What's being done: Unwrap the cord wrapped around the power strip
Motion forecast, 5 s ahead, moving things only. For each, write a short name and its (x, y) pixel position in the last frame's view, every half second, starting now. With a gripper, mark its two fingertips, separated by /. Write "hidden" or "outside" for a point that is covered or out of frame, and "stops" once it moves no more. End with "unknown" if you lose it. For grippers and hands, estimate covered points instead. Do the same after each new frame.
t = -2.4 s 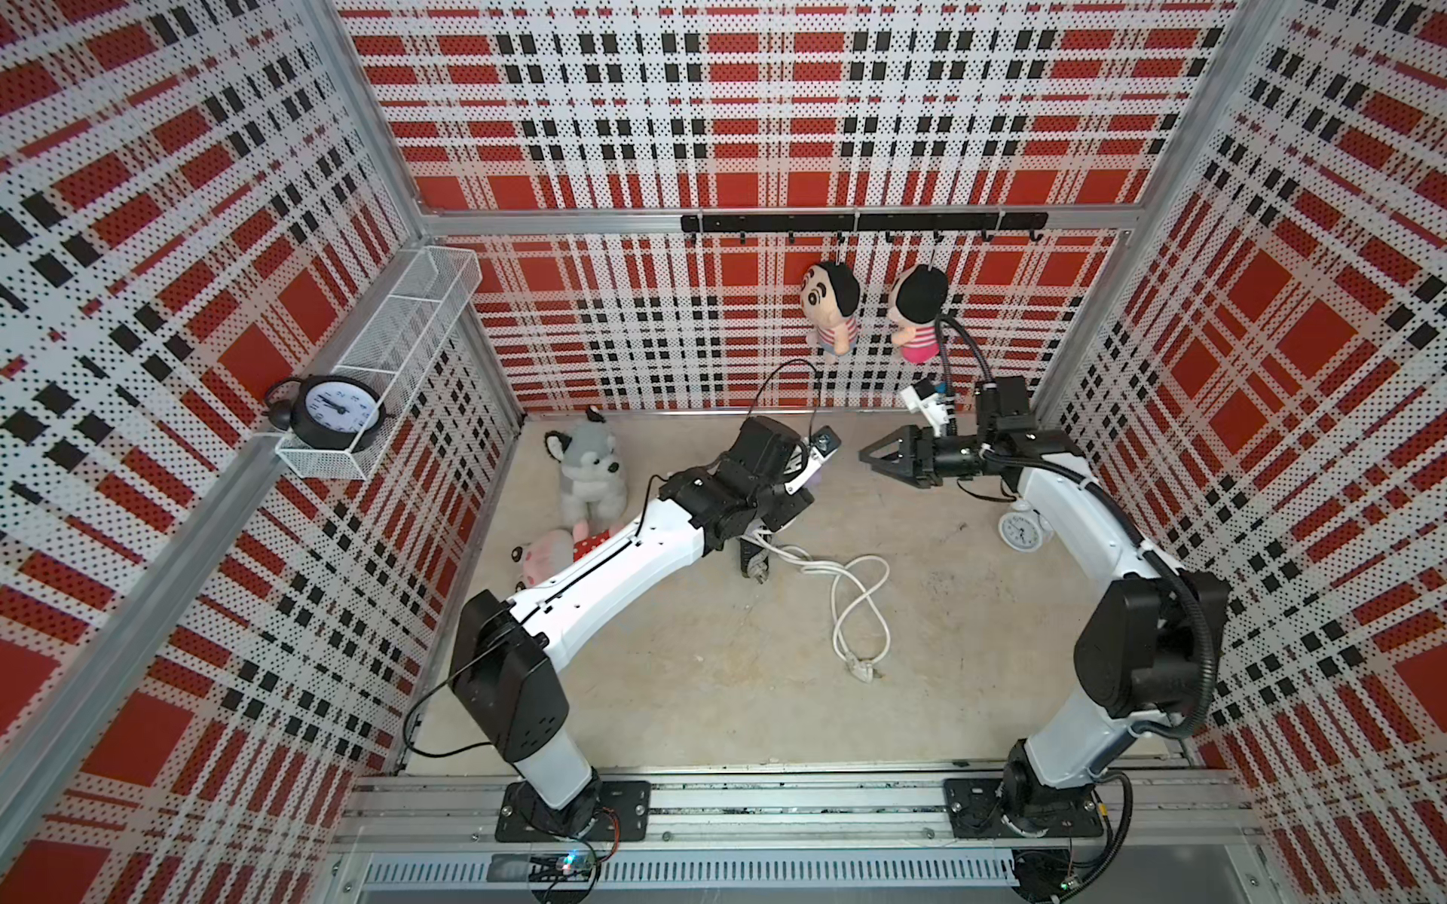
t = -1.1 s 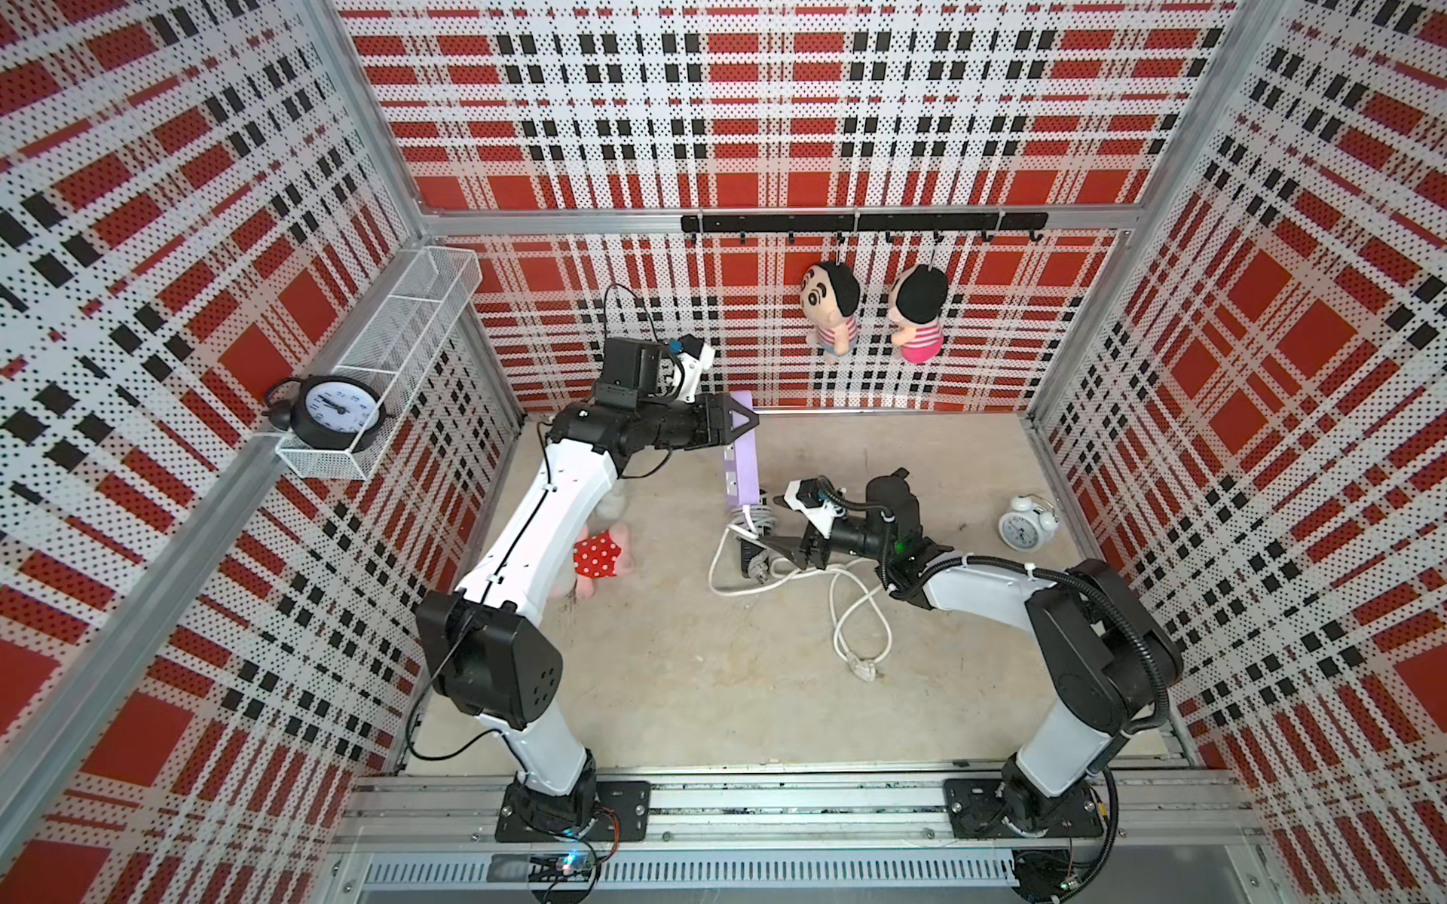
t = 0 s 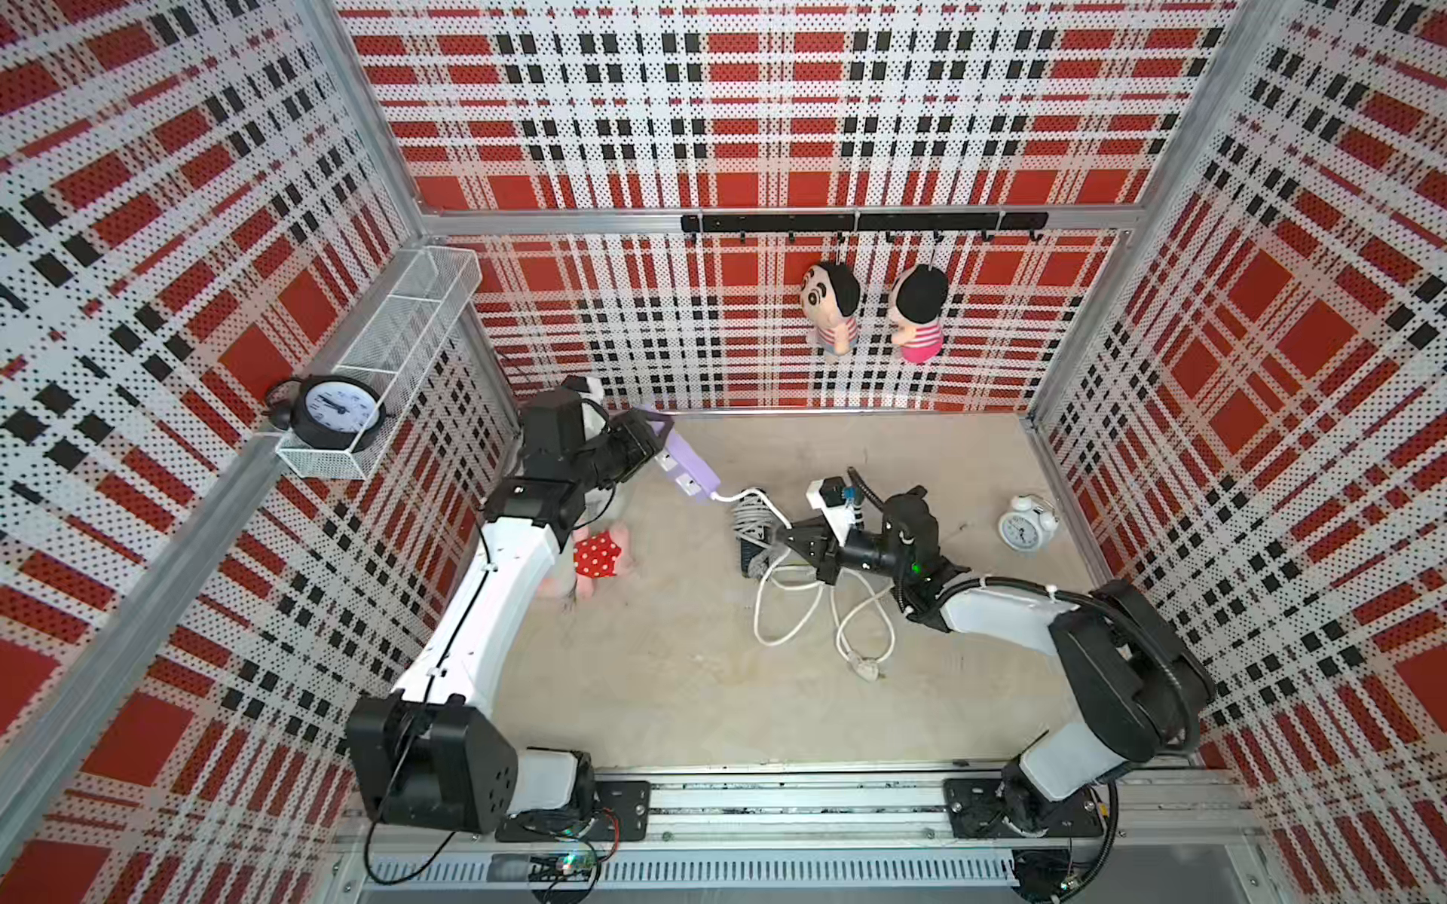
purple power strip: (681, 457) (683, 558) (685, 578) (688, 597) (690, 612) stops
white cord of the purple strip: (818, 590) (823, 606) (822, 618) (821, 630) (821, 639) (821, 637) (821, 637) (821, 632) (821, 608) (824, 588) (822, 576)
robot's left gripper: (647, 441)/(667, 422) (646, 552)/(665, 526) (648, 605)/(663, 578) (664, 617)/(686, 595) (660, 608)/(698, 586) (657, 546)/(712, 531) (738, 516)/(784, 515) (762, 523)/(800, 523) (792, 524)/(827, 527) (840, 558)/(856, 562) (857, 559)/(890, 569)
robot's right gripper: (778, 534)/(779, 531) (799, 561)/(801, 559) (798, 583)/(800, 581) (790, 574)/(808, 562) (833, 550)/(864, 544) (876, 587)/(898, 588) (873, 625)/(897, 630) (882, 629)/(893, 631) (898, 577)/(901, 577) (900, 547)/(904, 546) (885, 553)/(889, 553)

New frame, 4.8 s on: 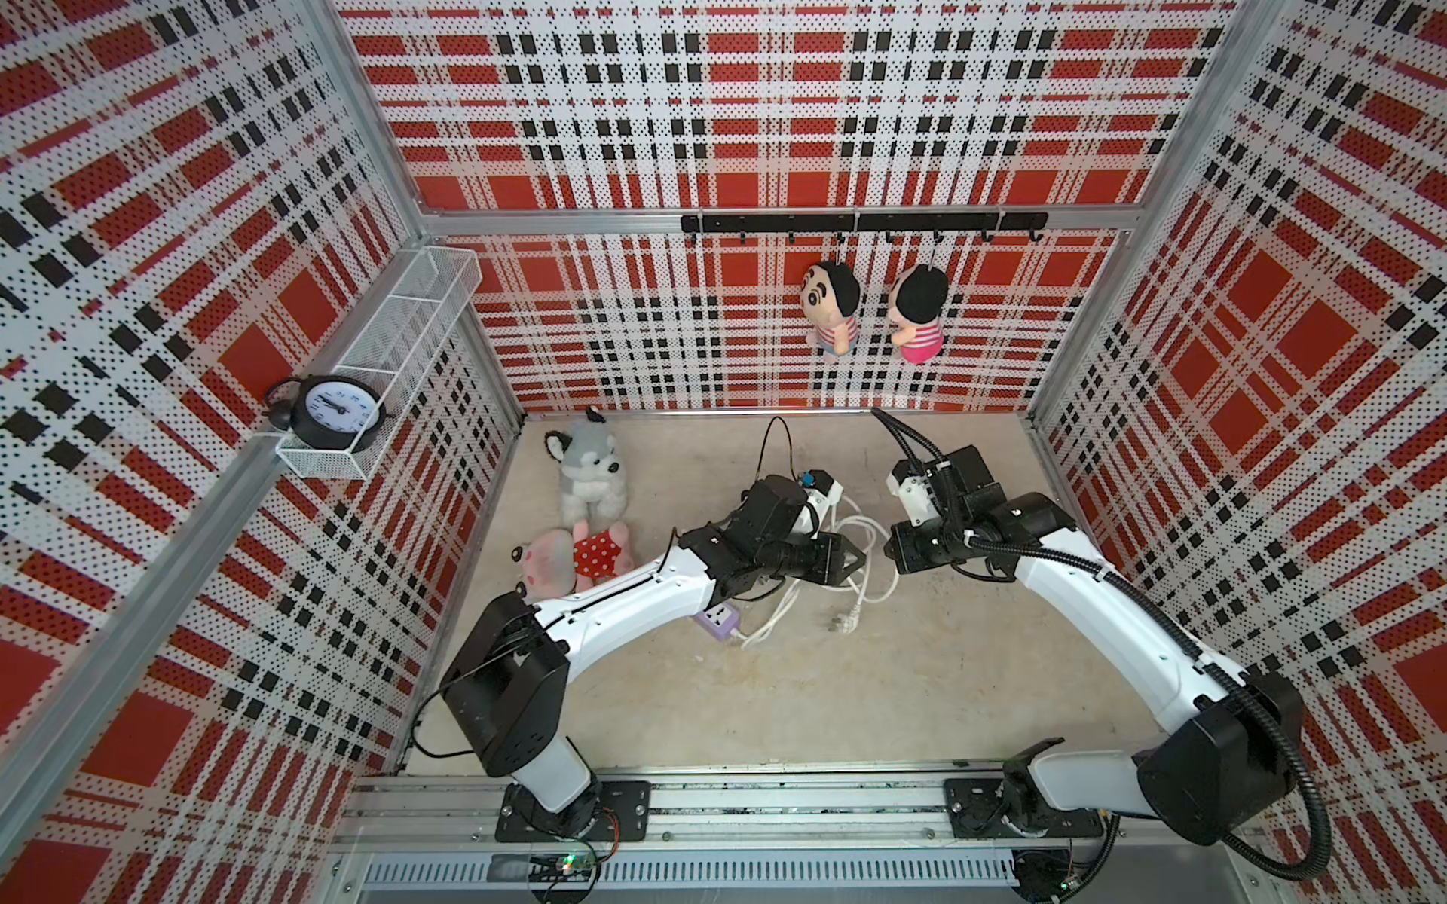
white cord of the purple strip: (825, 576) (818, 576) (814, 578) (814, 583) (814, 583) (814, 583) (817, 578) (825, 568) (844, 556) (870, 552) (868, 560)
robot's left gripper: (846, 557)/(866, 562) (855, 570)/(895, 588) (874, 584)/(876, 586) (854, 560)/(857, 561) (856, 555)/(859, 556) (858, 556)/(861, 557) (848, 563)/(851, 564) (827, 598)/(829, 600) (794, 552)/(819, 562) (721, 532)/(755, 540) (667, 566)/(699, 563)
robot's right gripper: (889, 550)/(892, 550) (879, 547)/(882, 547) (872, 540)/(876, 541) (904, 544)/(914, 550) (856, 564)/(873, 578) (849, 570)/(852, 572) (846, 556)/(847, 557) (891, 523)/(891, 525) (925, 475)/(927, 476) (991, 477)/(993, 477) (1011, 501)/(1013, 502)

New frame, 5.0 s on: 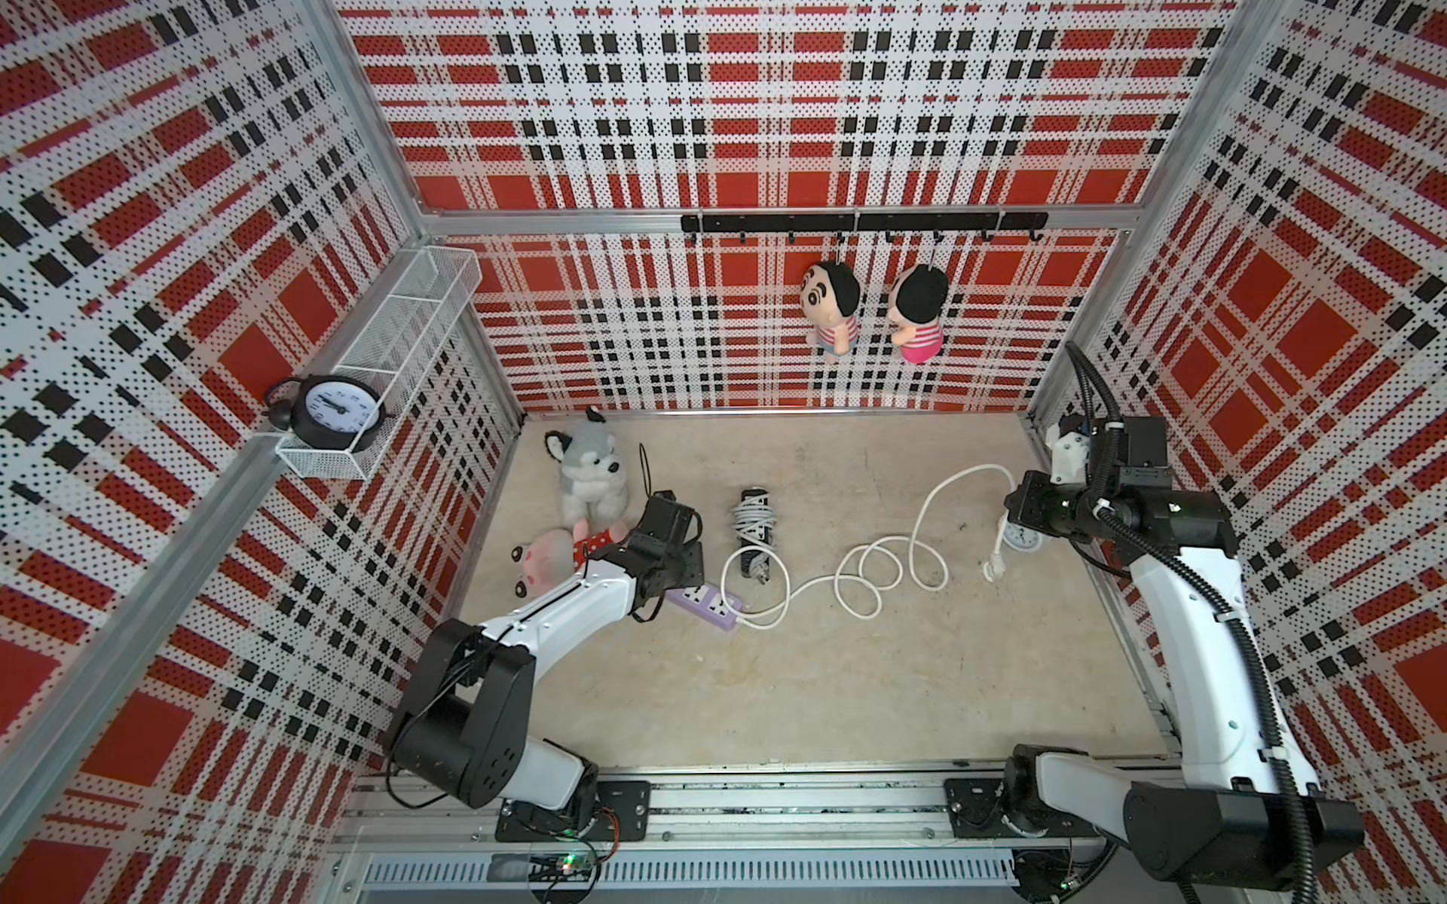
purple power strip: (694, 599) (690, 601) (663, 618) stops
white cord of the purple strip: (868, 560) (869, 564) (878, 574) (876, 580) (871, 586) stops
robot's left gripper: (667, 566)/(699, 563) (669, 573)/(703, 571) (614, 616)/(647, 605) (584, 600)/(620, 580) (650, 554)/(688, 541) (658, 543)/(696, 534) (693, 540)/(725, 535) (709, 554)/(746, 552) (731, 563)/(739, 563) (699, 559)/(740, 563) (712, 565)/(729, 566)
robot's right gripper: (1011, 501)/(1013, 502) (1017, 503)/(1019, 503) (1046, 522)/(1049, 523) (1044, 553)/(1047, 553) (1013, 577)/(1015, 578) (1011, 597)/(1032, 598) (928, 533)/(952, 534) (828, 508)/(849, 508) (830, 505)/(850, 506) (792, 502)/(814, 504) (819, 509)/(839, 512)

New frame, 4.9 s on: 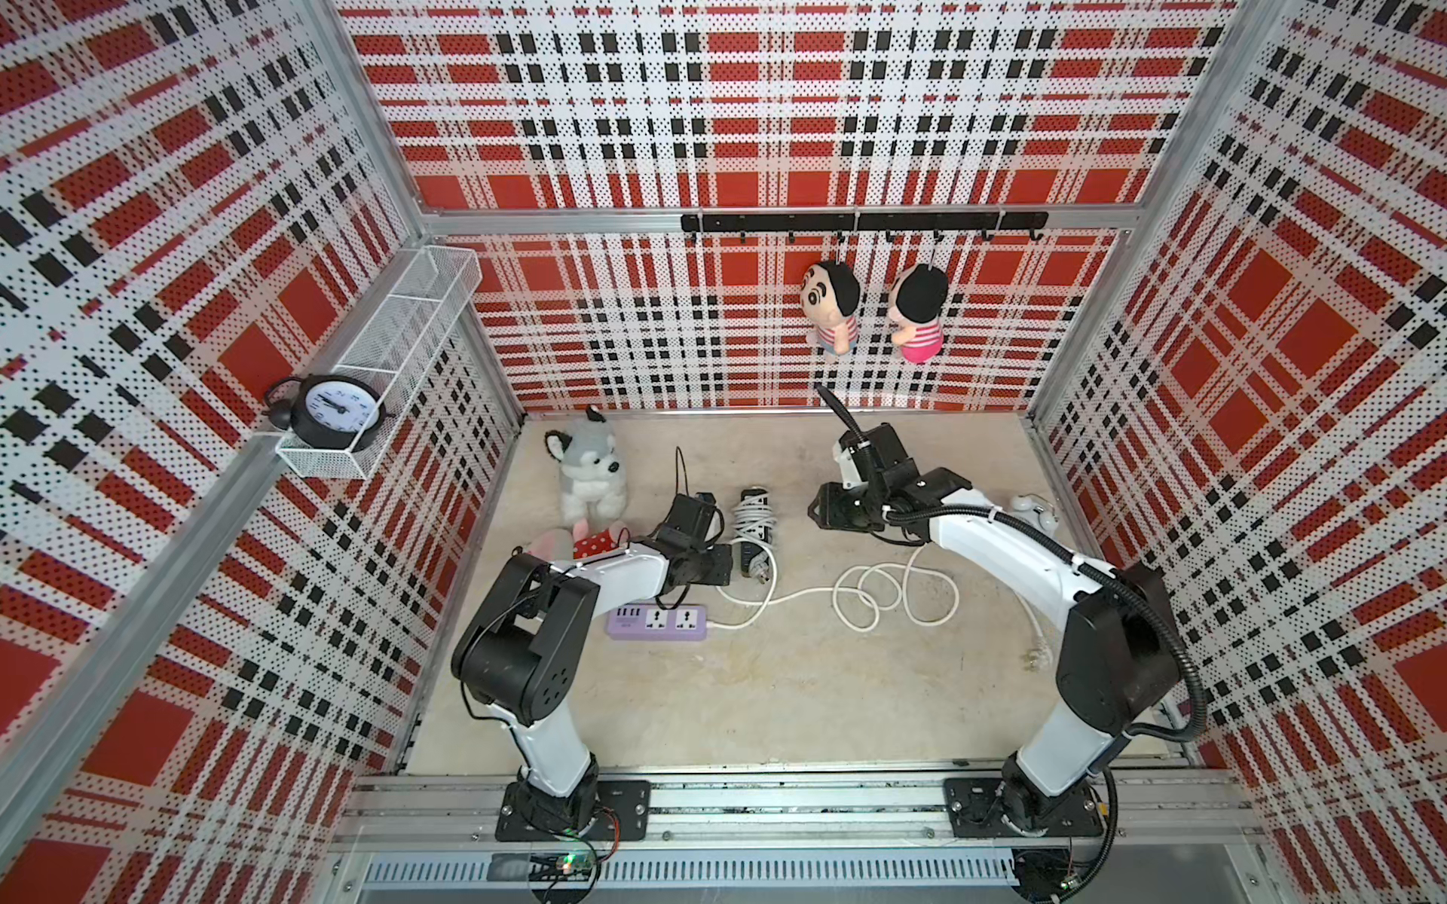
black power strip with wrapped cord: (755, 531) (756, 531) (759, 531) (757, 531) (759, 529) (773, 520) (828, 508) stops
robot's left gripper: (706, 565)/(732, 567) (727, 563)/(731, 563) (730, 553)/(734, 553) (723, 571)/(727, 572) (718, 578)/(722, 578) (718, 579)/(723, 580) (721, 561)/(746, 563) (687, 577)/(733, 581) (695, 587)/(735, 590) (690, 600)/(716, 599) (651, 611)/(687, 605)
robot's right gripper: (812, 510)/(832, 513) (827, 509)/(845, 512) (785, 489)/(804, 490) (740, 504)/(783, 505) (736, 527)/(780, 526) (761, 510)/(790, 513) (826, 501)/(852, 504) (836, 502)/(861, 503) (904, 483)/(940, 489) (950, 546)/(969, 551) (906, 538)/(928, 544)

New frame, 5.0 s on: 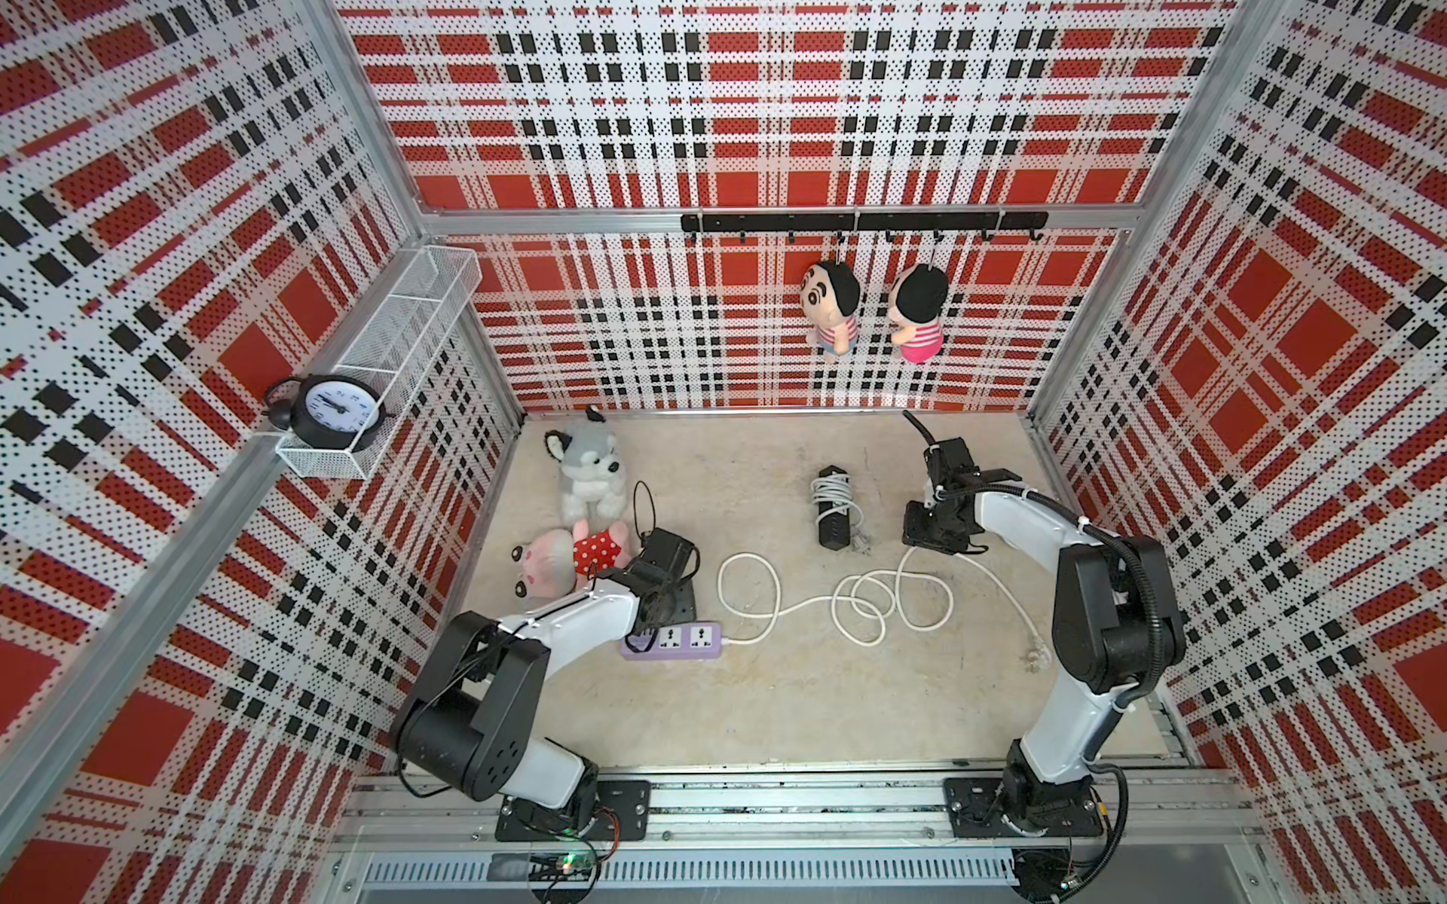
purple power strip: (672, 640) (672, 643) (670, 644) (622, 648) (610, 649) stops
robot's left gripper: (651, 611)/(687, 605) (705, 594)/(748, 602) (692, 630)/(726, 635) (629, 642)/(662, 637) (671, 571)/(711, 565) (722, 566)/(757, 564) (702, 596)/(735, 592) (688, 598)/(721, 594) (686, 594)/(719, 590) (720, 528)/(775, 528) (705, 507)/(759, 503)
robot's right gripper: (906, 538)/(928, 544) (913, 548)/(935, 555) (919, 546)/(941, 553) (927, 547)/(947, 553) (898, 544)/(924, 551) (894, 551)/(910, 555) (936, 569)/(938, 570) (954, 576)/(956, 577) (1000, 588)/(1004, 590) (930, 535)/(959, 541) (823, 505)/(858, 506)

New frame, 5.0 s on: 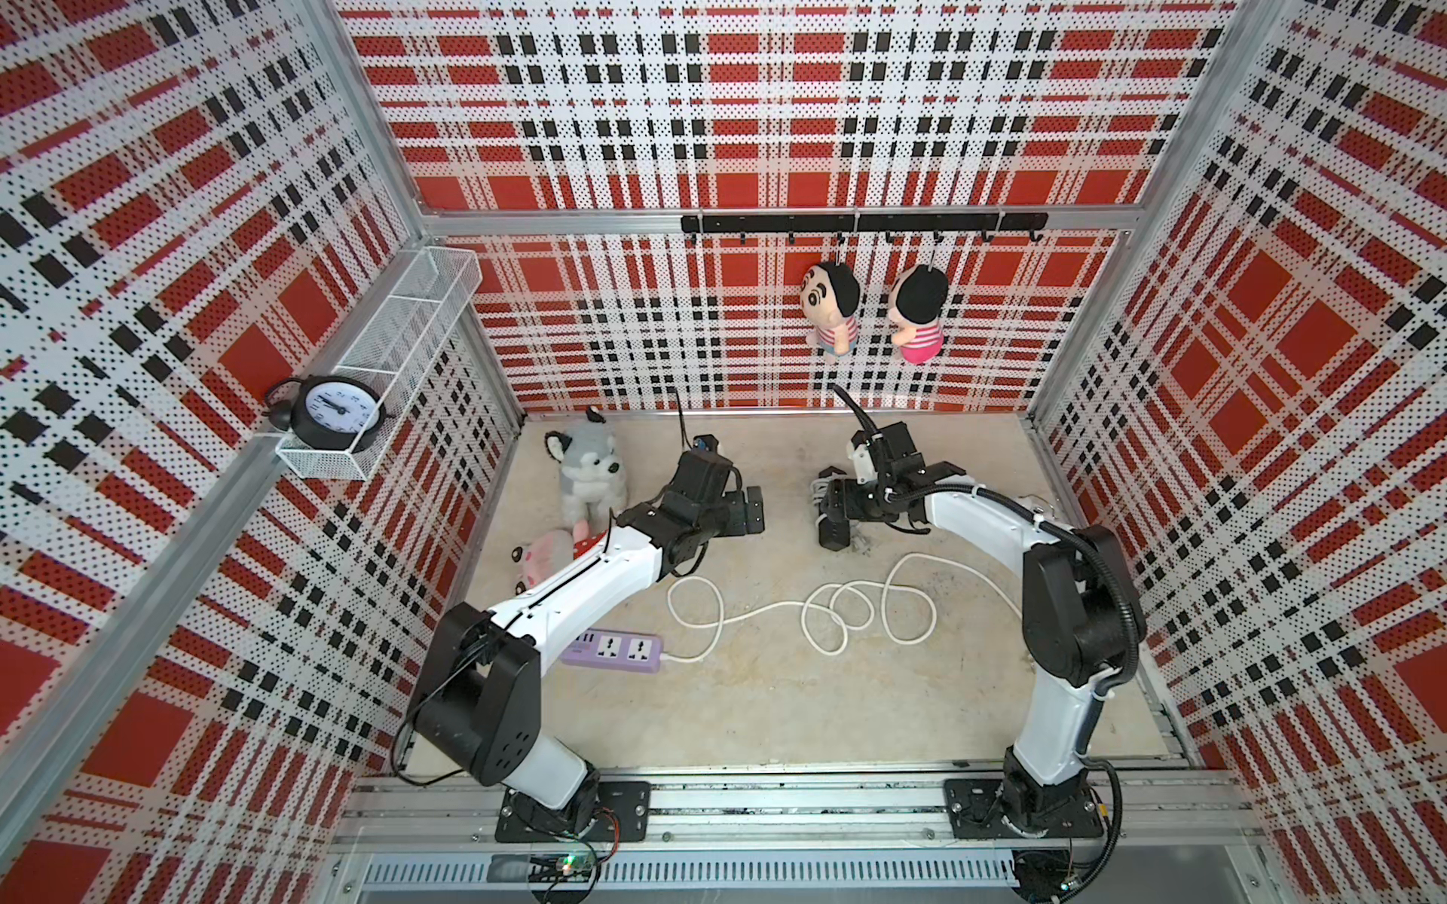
black power strip with wrapped cord: (832, 506) (832, 506) (828, 512) (826, 515) (819, 526) (805, 513) (803, 511) (798, 513) (792, 506) (793, 481) (787, 459)
robot's left gripper: (705, 507)/(759, 503) (700, 512)/(753, 504) (706, 504)/(756, 494) (719, 492)/(759, 477) (737, 515)/(771, 497) (753, 520)/(782, 498) (771, 507)/(789, 489) (771, 502)/(781, 490) (765, 494)/(771, 485) (771, 474)/(767, 463) (762, 426)/(761, 415)
robot's right gripper: (823, 505)/(858, 506) (812, 516)/(854, 517) (816, 521)/(842, 519) (823, 529)/(843, 513) (818, 537)/(834, 516) (810, 526)/(824, 503) (803, 524)/(816, 502) (804, 522)/(823, 493) (862, 474)/(882, 465) (861, 508)/(875, 505) (861, 513)/(874, 509)

